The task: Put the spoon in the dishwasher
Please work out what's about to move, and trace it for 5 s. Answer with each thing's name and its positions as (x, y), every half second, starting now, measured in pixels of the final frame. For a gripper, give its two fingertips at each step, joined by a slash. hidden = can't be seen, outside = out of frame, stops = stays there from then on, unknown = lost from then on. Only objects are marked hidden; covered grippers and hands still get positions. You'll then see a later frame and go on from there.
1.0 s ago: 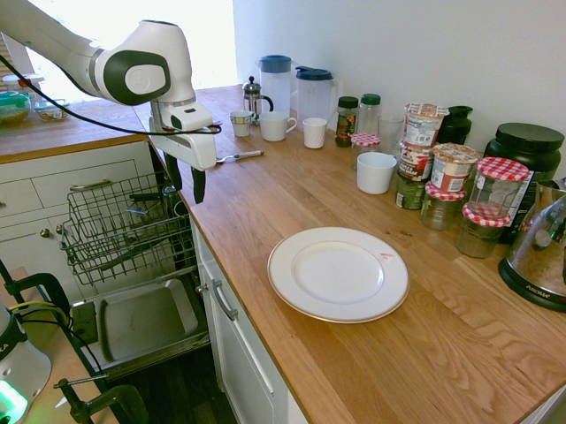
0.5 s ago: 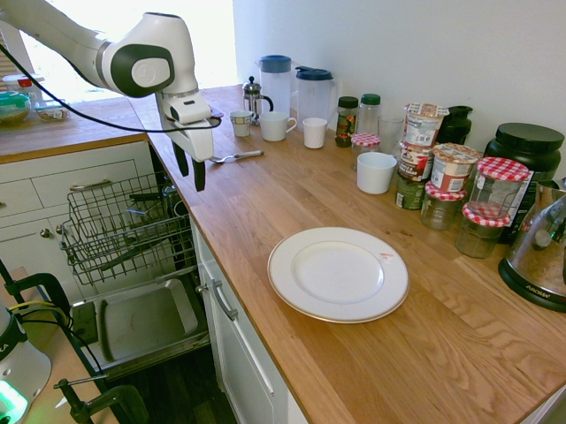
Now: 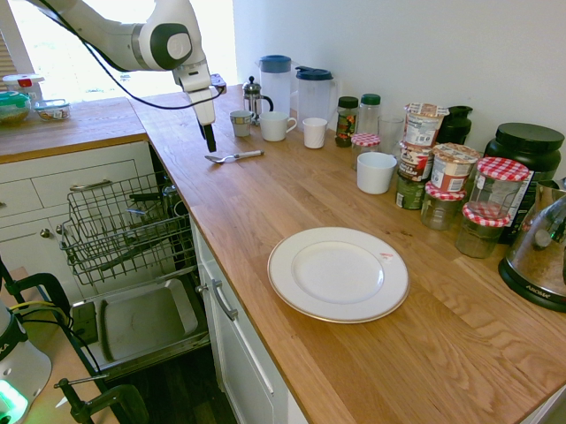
metal spoon: (233, 157) (233, 157) (233, 157) (233, 157) (233, 157) (234, 157) (234, 157) (222, 143) (180, 147) (121, 175) (100, 206)
gripper: (214, 149)/(209, 138) (231, 148)/(226, 139) (236, 159)/(232, 150) (236, 163)/(232, 154) (236, 163)/(232, 153) (235, 163)/(232, 156) (233, 161)/(231, 158) (228, 154)/(227, 154) (177, 129)/(177, 129) (106, 164)/(106, 164) (92, 209)/(92, 208)

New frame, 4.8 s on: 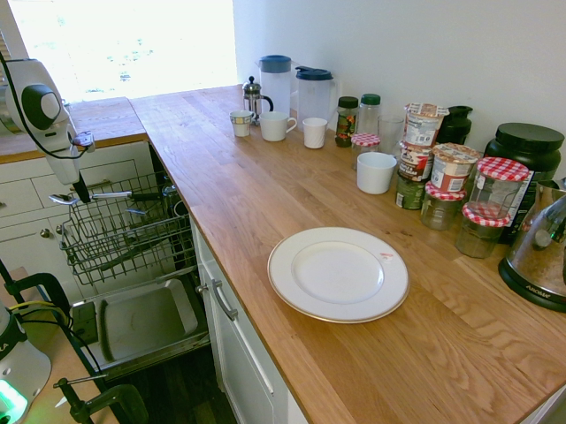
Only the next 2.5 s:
metal spoon: (90, 197) (113, 219) (123, 227) (124, 236) (124, 246) (125, 252)
gripper: (86, 199)/(86, 199) (110, 219)/(110, 219) (122, 228)/(122, 227) (123, 230)/(123, 230) (126, 230)/(125, 226) (121, 211)/(119, 203)

